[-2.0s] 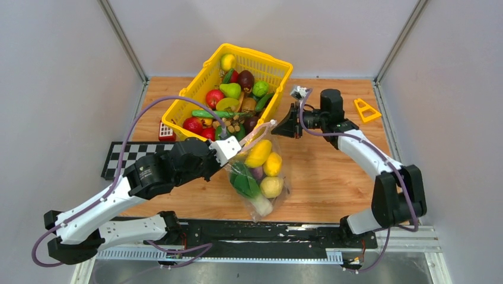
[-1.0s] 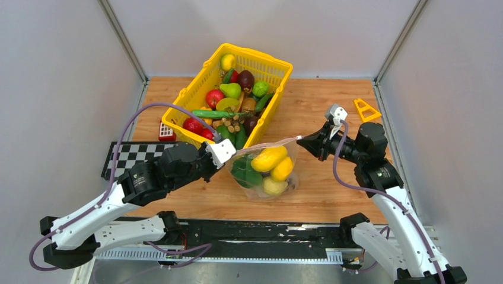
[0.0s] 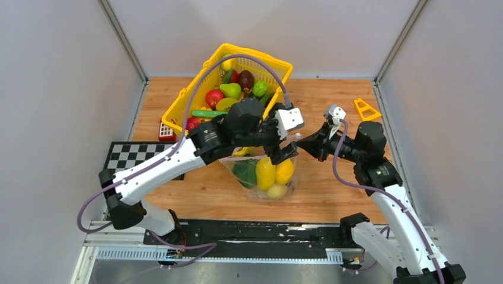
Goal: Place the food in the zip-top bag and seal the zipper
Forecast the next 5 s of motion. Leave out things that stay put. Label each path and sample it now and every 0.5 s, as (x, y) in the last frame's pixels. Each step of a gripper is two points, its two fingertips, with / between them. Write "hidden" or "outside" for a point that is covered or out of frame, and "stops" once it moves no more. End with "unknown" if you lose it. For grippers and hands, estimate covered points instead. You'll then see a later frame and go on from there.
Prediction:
robot's left gripper: (289, 129)/(297, 153) (298, 133)/(302, 145) (300, 135)/(301, 140) (299, 131)/(303, 143) (300, 135)/(302, 143) (300, 139)/(300, 139) (298, 140)/(299, 140) (298, 145)/(298, 146) (297, 145)/(298, 146) (286, 143)/(286, 144) (277, 145)/(277, 146)

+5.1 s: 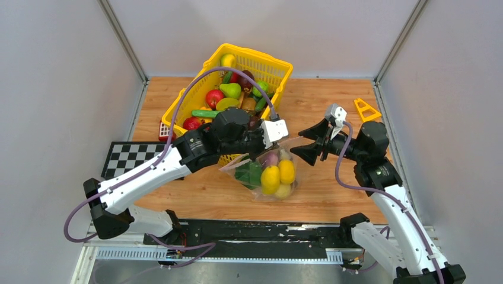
robot's left gripper: (278, 145)/(278, 146) (281, 146)/(281, 147) (279, 144)/(279, 145) (270, 144)/(270, 145) (271, 145)/(271, 146) (274, 148)/(274, 148) (277, 149)/(277, 149) (277, 148)/(277, 148) (272, 148)/(273, 149) (267, 148)/(267, 149) (262, 148)/(263, 148)
robot's right gripper: (291, 148)/(297, 133) (289, 145)/(292, 139) (295, 140)/(296, 140) (297, 141)/(298, 140) (290, 142)/(296, 123) (288, 154)/(288, 133) (281, 153)/(280, 143) (282, 146)/(282, 145) (282, 145)/(282, 145) stops

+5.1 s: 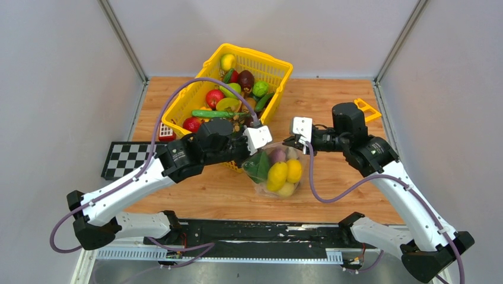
clear zip-top bag of toy food: (275, 169) (276, 167) (277, 166) (279, 163) (281, 160) (293, 138) (302, 136) (287, 166) (279, 187) stops
robot's left gripper: (261, 148)/(261, 148) (254, 148)/(255, 148) (245, 148)/(245, 148) (242, 147)/(243, 147) (236, 134)/(249, 157) (228, 124)/(246, 147) (229, 127)/(247, 149) (232, 125)/(250, 146) (233, 125)/(250, 146) (201, 113)/(225, 121) (163, 114)/(187, 110)
robot's right gripper: (284, 142)/(284, 141) (286, 141)/(286, 140) (287, 140)/(287, 139) (288, 140)/(288, 140) (291, 137)/(291, 136) (309, 109)/(309, 108) (304, 126)/(305, 125) (289, 173)/(289, 172) (287, 178)/(290, 156) (298, 143)/(320, 134) (332, 119)/(357, 123)

